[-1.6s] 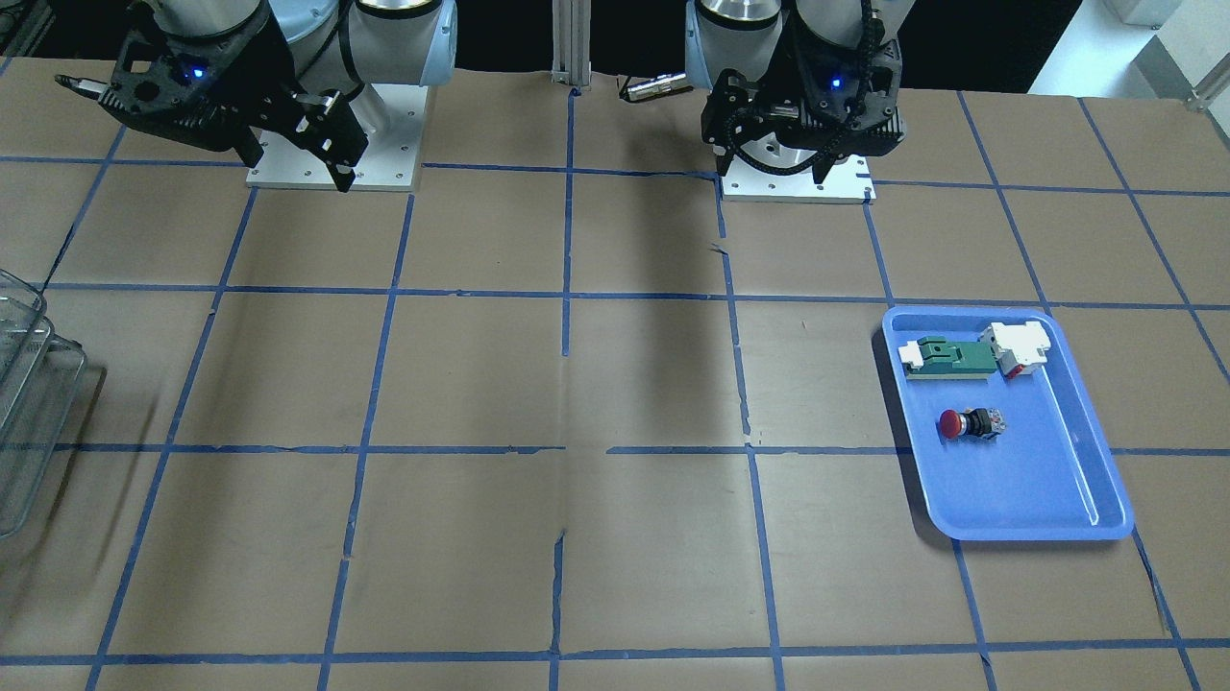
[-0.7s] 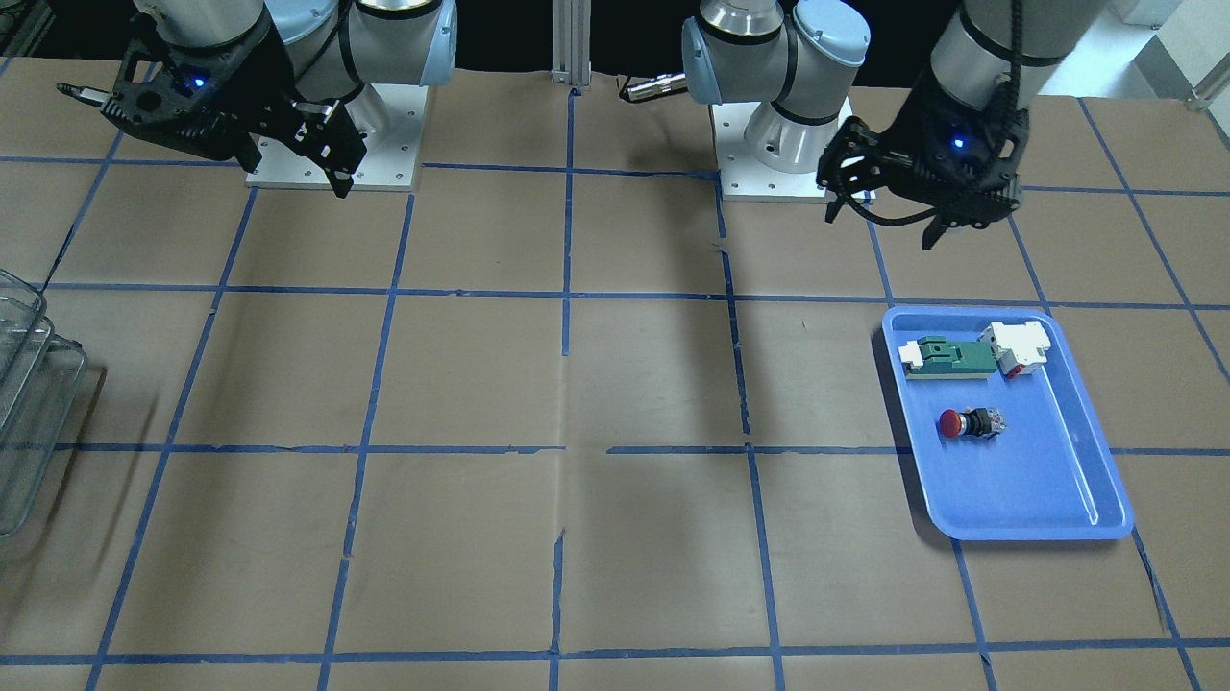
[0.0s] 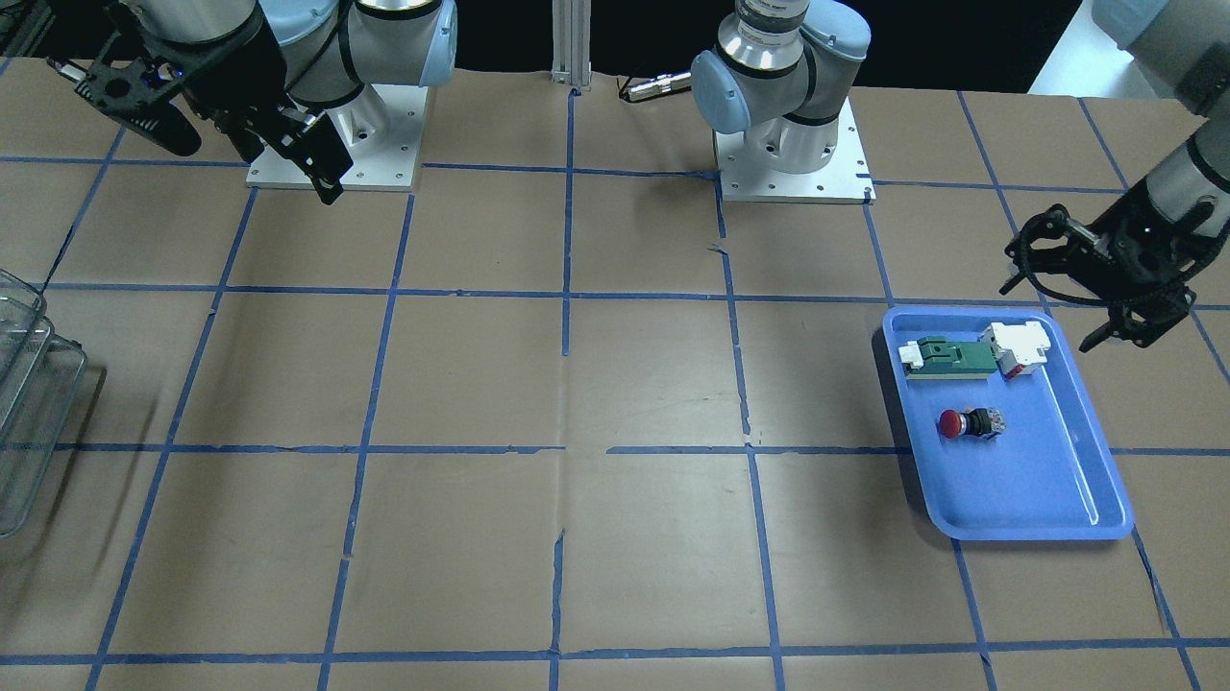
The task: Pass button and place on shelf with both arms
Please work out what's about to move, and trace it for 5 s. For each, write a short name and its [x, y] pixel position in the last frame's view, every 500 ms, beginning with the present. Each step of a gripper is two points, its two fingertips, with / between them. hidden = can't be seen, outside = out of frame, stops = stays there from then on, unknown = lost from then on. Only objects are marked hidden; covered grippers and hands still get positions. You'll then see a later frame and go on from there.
red-capped push button: [971, 422] [971, 422] [971, 422] [971, 422] [971, 422] [971, 422] [967, 421] [954, 415] [942, 409] [868, 388] [744, 353]
robot's left gripper: [1079, 345]/[1006, 293] [1105, 411]/[1053, 346] [1080, 440]/[1051, 376] [1064, 454]/[1046, 391] [1034, 457]/[1020, 396] [1011, 451]/[999, 392] [998, 448]/[989, 393] [988, 434]/[984, 409] [975, 430]/[971, 403] [908, 414]/[908, 386] [768, 379]/[772, 347]
robot's right gripper: [332, 196]/[261, 158] [318, 201]/[281, 142] [314, 214]/[304, 147] [318, 249]/[324, 177] [317, 261]/[325, 187] [314, 238]/[324, 165] [318, 217]/[326, 143] [317, 213]/[325, 140] [314, 212]/[323, 139] [304, 228]/[316, 155] [293, 284]/[308, 207]

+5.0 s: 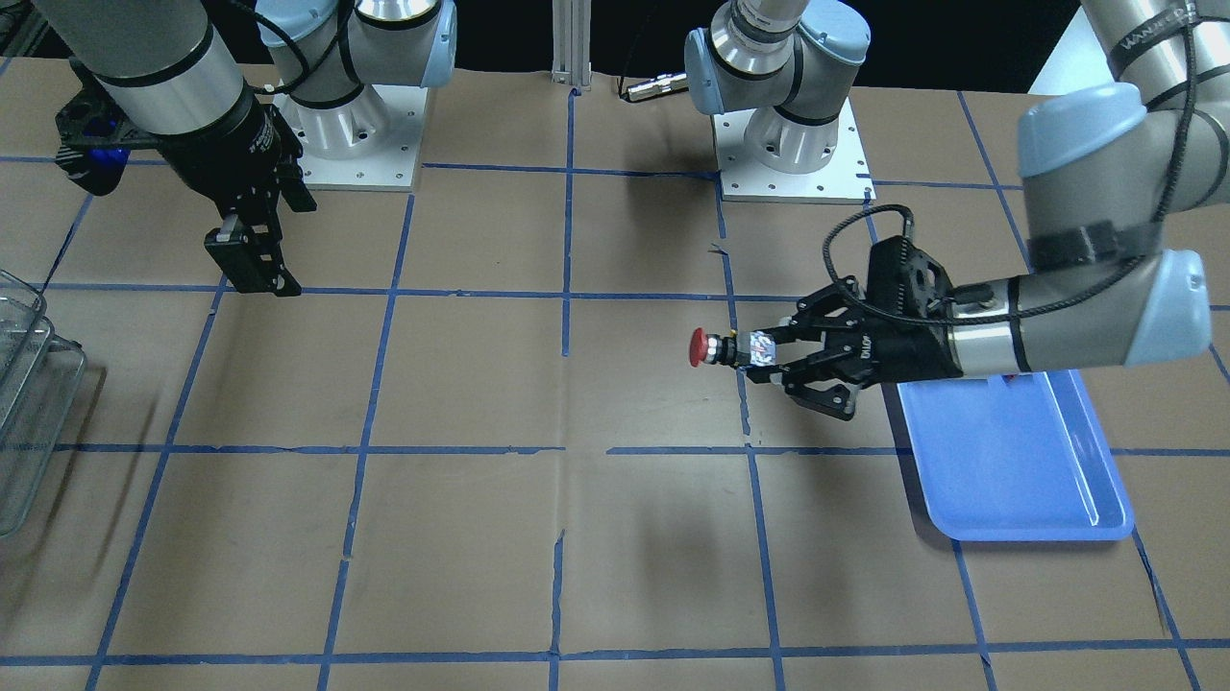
red-capped push button: [732, 349] [635, 323] [538, 296] [467, 276] [469, 275] [470, 275] [470, 273] [469, 271] stops
robot's left gripper: [754, 372]/[759, 340] [595, 310]/[602, 275] [499, 298]/[503, 262] [494, 295]/[497, 259] [495, 295]/[498, 258] [496, 295]/[498, 259] [496, 296]/[498, 259] [492, 293]/[495, 257] [492, 293]/[494, 256] [492, 293]/[495, 256] [495, 306]/[499, 243]
robot's right gripper: [293, 286]/[308, 209] [285, 284]/[302, 207] [292, 277]/[314, 200] [318, 280]/[342, 203] [360, 297]/[383, 220] [414, 314]/[435, 235] [433, 310]/[453, 231] [441, 305]/[458, 228] [449, 294]/[459, 245] [451, 288]/[459, 253] [449, 287]/[455, 259]

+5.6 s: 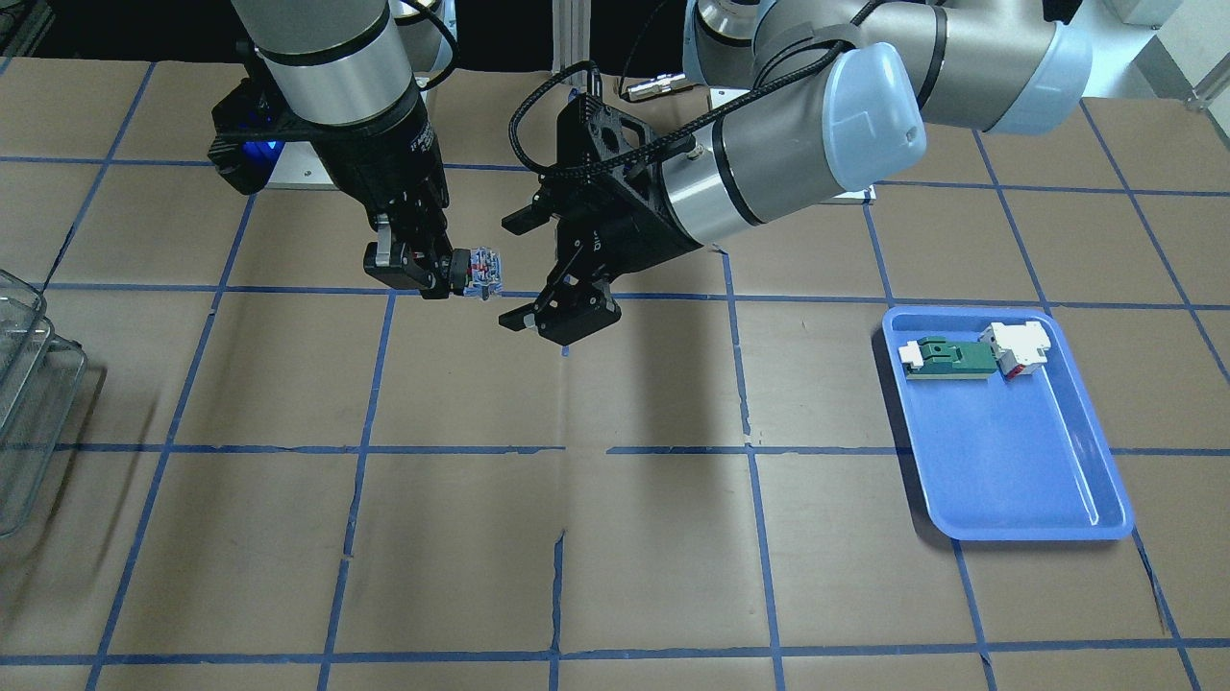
red-capped push button: [455, 274] [426, 278] [317, 283] [201, 289] [106, 294] hidden hidden hidden hidden hidden hidden
robot's left gripper: [504, 318]/[507, 229] [532, 329]/[518, 236] [614, 323]/[574, 237] [747, 268]/[681, 196] [833, 235]/[742, 189] [844, 213]/[749, 179] [850, 216]/[756, 183] [855, 215]/[763, 188] stops
robot's right gripper: [439, 290]/[445, 262] [409, 297]/[415, 268] [352, 307]/[359, 278] [214, 314]/[219, 284] [51, 319]/[54, 289] outside outside outside outside outside outside

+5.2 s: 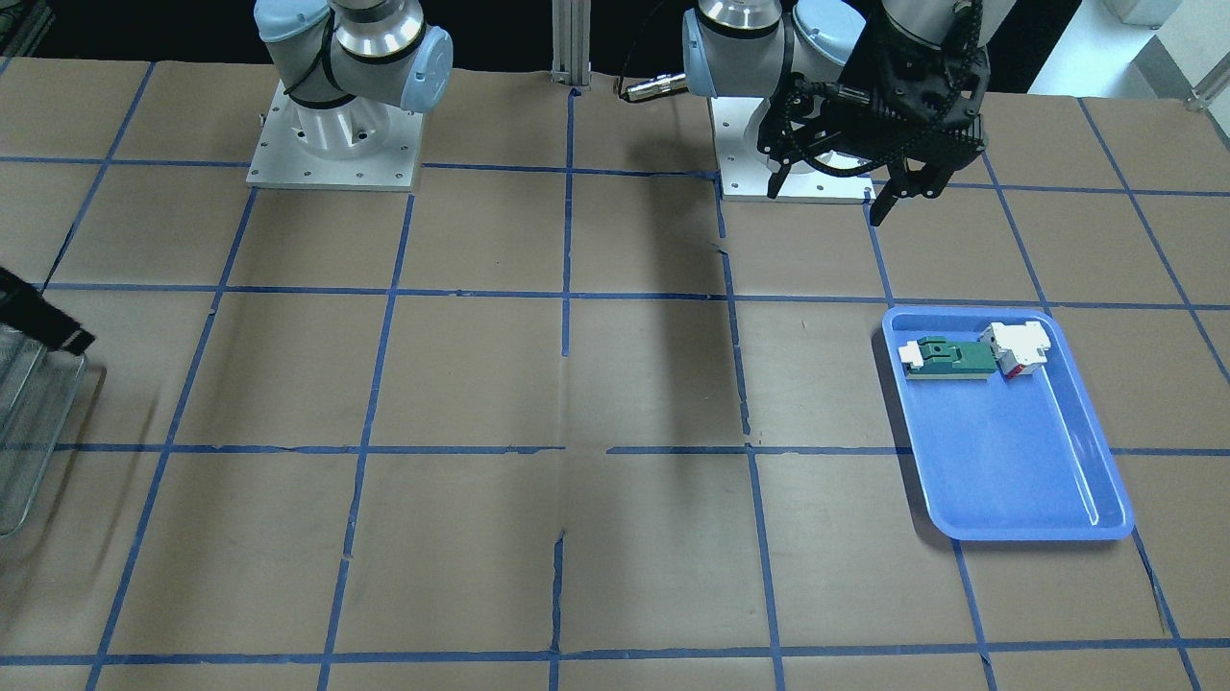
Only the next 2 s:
robot's right gripper: [81, 341]/[14, 293] [328, 258]/[237, 237] [364, 208]/[271, 197] [375, 195]/[284, 188] [363, 191]/[272, 185]

